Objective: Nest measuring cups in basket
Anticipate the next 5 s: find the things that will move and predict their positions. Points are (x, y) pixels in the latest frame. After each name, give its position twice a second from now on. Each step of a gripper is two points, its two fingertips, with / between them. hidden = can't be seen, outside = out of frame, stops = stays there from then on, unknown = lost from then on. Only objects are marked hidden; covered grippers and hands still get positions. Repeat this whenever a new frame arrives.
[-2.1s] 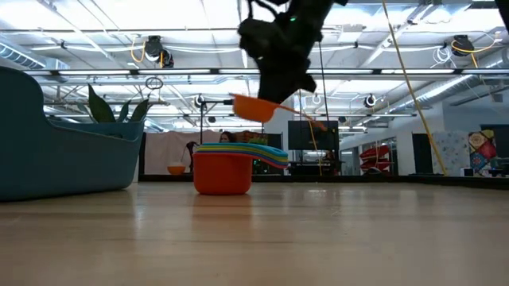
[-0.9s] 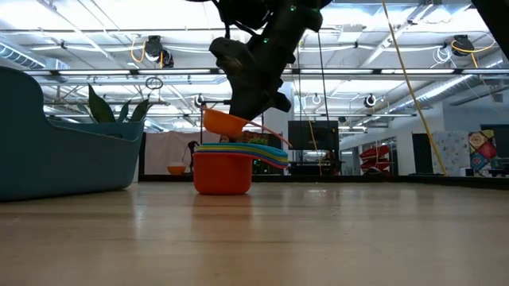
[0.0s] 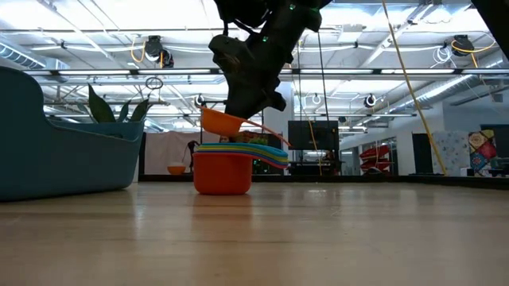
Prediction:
orange measuring cup: (229, 124) (234, 148) stops
robot's right gripper: (227, 129)/(228, 130) (222, 127)/(232, 132) (265, 147)/(272, 147) (289, 170)/(294, 168) (274, 163)/(280, 165) (301, 138)/(306, 138) (505, 107)/(503, 114) outside outside outside outside

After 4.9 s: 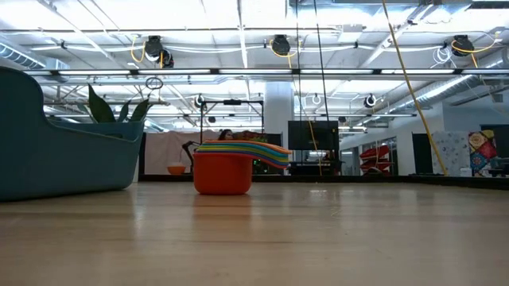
purple measuring cup: hidden hidden (467, 197) (385, 198) (371, 196) (371, 196) (371, 196) (369, 193) (360, 194) (355, 196) (356, 197)
robot's right gripper: outside outside (438, 215)/(438, 215) (370, 180)/(370, 180) (396, 158)/(396, 158) (417, 161)/(417, 161) (414, 176)/(418, 180) (399, 177)/(416, 191) (381, 182)/(398, 195) (356, 170)/(373, 186) (356, 195)/(370, 205)

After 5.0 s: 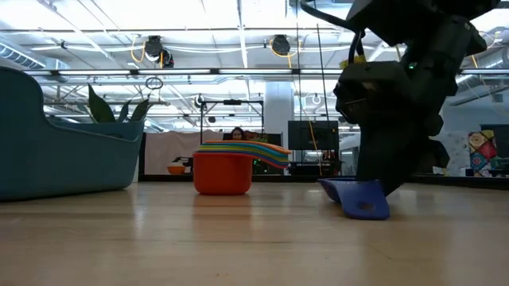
purple measuring cup: (356, 197) (385, 191) (339, 60) (327, 13) (327, 2) (323, 1) hidden hidden hidden (328, 2) (331, 2)
robot's right gripper: (356, 195)/(370, 205) (366, 199)/(366, 199) (323, 90)/(323, 90) (304, 11)/(304, 11) (319, 32)/(319, 32) (303, 26)/(303, 26) (300, 9)/(300, 9) (303, 8)/(303, 8) (305, 9)/(305, 9) (307, 24)/(307, 24) (306, 5)/(306, 5)

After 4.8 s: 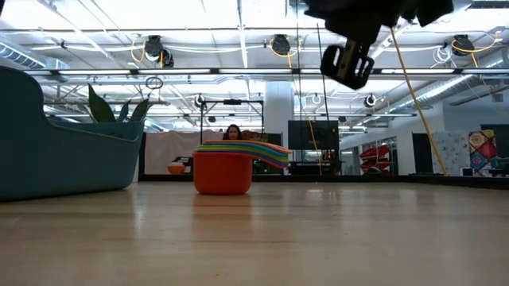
purple measuring cup: (331, 0) (331, 5) (329, 8) (324, 7) (320, 3) (320, 2) (320, 2) (320, 1) (320, 1) (320, 2) (322, 5)
robot's right gripper: (308, 9)/(308, 10) (307, 30)/(307, 30) (303, 35)/(303, 35) (297, 25)/(297, 25) (294, 15)/(294, 15) (292, 11)/(292, 11) (293, 6)/(293, 6) outside outside/(288, 2) outside/(293, 12) (292, 2)/(288, 24)

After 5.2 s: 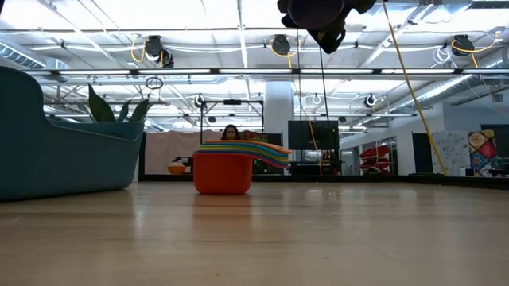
purple measuring cup: (322, 6) (324, 4) (318, 5) (299, 18) (274, 35) (250, 53) (237, 62) (232, 65) (226, 69) (223, 88) (225, 120)
robot's left gripper: outside outside outside (275, 1)/(275, 1) (244, 54)/(244, 54) (236, 67)/(236, 67) (205, 26)/(205, 26) (181, 43)/(181, 43) (204, 67)/(204, 67) (196, 80)/(196, 80) (202, 113)/(202, 113)
robot's right gripper: (288, 5)/(284, 24) outside/(284, 14) (291, 7)/(290, 20) outside (363, 21)/(362, 31) (394, 16)/(390, 28) (400, 10)/(395, 22) (398, 11)/(394, 24) (397, 6)/(393, 20) (395, 3)/(392, 18) (383, 7)/(382, 20)

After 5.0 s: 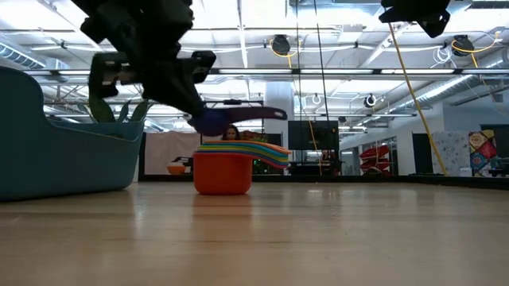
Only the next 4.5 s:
purple measuring cup: (225, 120) (230, 123) (230, 125) (230, 130) (231, 137) (232, 143) stops
robot's left gripper: (202, 113)/(202, 113) (209, 117)/(209, 117) (211, 117)/(208, 118) (212, 140)/(208, 141) (218, 132)/(214, 133) (219, 130)/(206, 136) (238, 93)/(224, 100) outside outside outside
robot's right gripper: (383, 7)/(382, 20) (383, 6)/(382, 20) (383, 3)/(381, 17) (383, 2)/(381, 17) (383, 2)/(381, 17) (384, 2)/(382, 17) (380, 57)/(380, 68) (379, 87)/(376, 100) (332, 100)/(328, 114) (313, 116)/(304, 124)

